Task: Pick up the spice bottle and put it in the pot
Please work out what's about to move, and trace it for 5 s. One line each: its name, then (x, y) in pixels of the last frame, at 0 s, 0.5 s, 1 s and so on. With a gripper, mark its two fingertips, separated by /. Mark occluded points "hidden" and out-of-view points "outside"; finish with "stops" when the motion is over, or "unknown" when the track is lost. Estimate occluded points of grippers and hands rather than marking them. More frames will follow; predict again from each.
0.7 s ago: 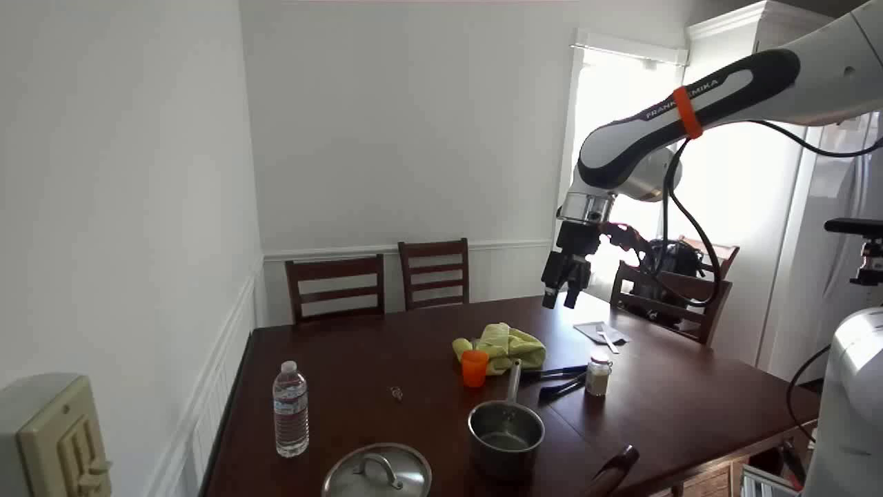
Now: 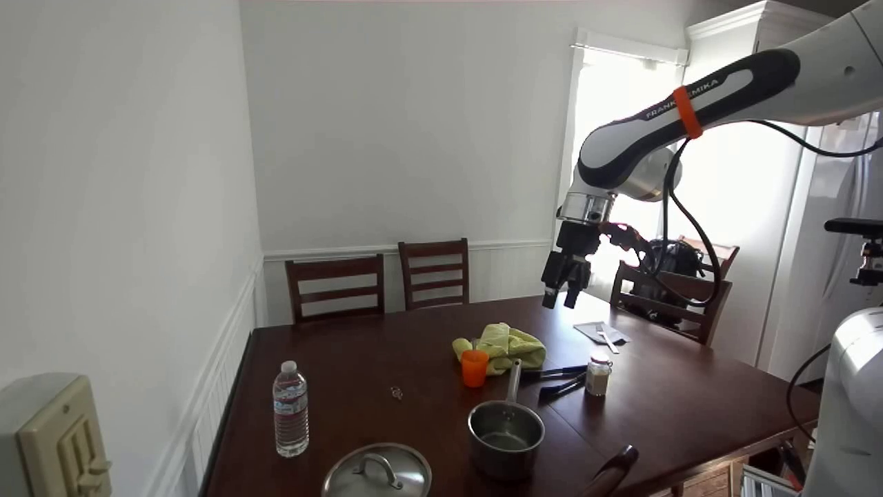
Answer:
small spice bottle: (597, 374) (597, 374) (597, 374) (597, 374) (597, 374) (597, 374) (597, 374) (597, 374) (597, 376) (587, 360) (559, 350)
gripper: (568, 307)/(549, 307) (572, 297)/(550, 297) (621, 310)/(592, 310) (623, 338)/(594, 339) (613, 333)/(585, 336) (612, 348)/(583, 351) (619, 353)/(590, 356) (603, 364)/(578, 367) (602, 371)/(588, 374) (591, 354)/(580, 359) (555, 343)/(547, 349)

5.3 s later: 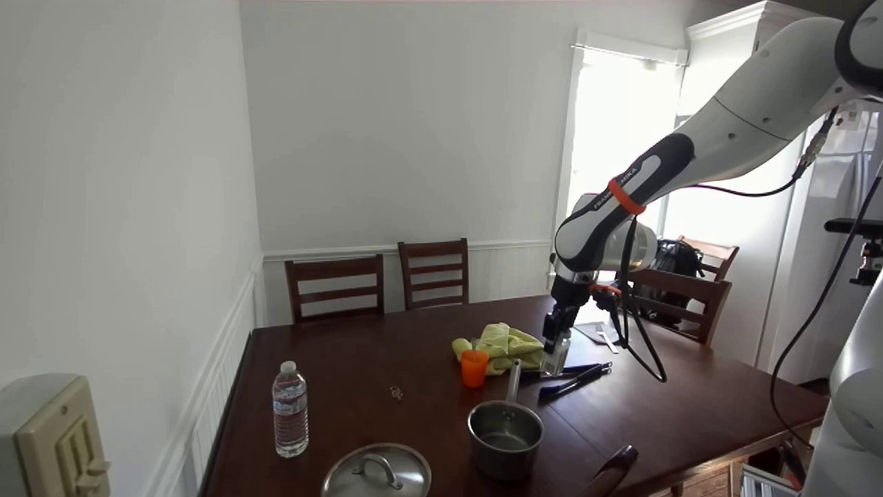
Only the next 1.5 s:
small spice bottle: (556, 352) (508, 387) (503, 409) (500, 424)
gripper: (556, 345)/(548, 351) (502, 380)/(498, 391) (497, 398)/(494, 410) (495, 410)/(494, 424)

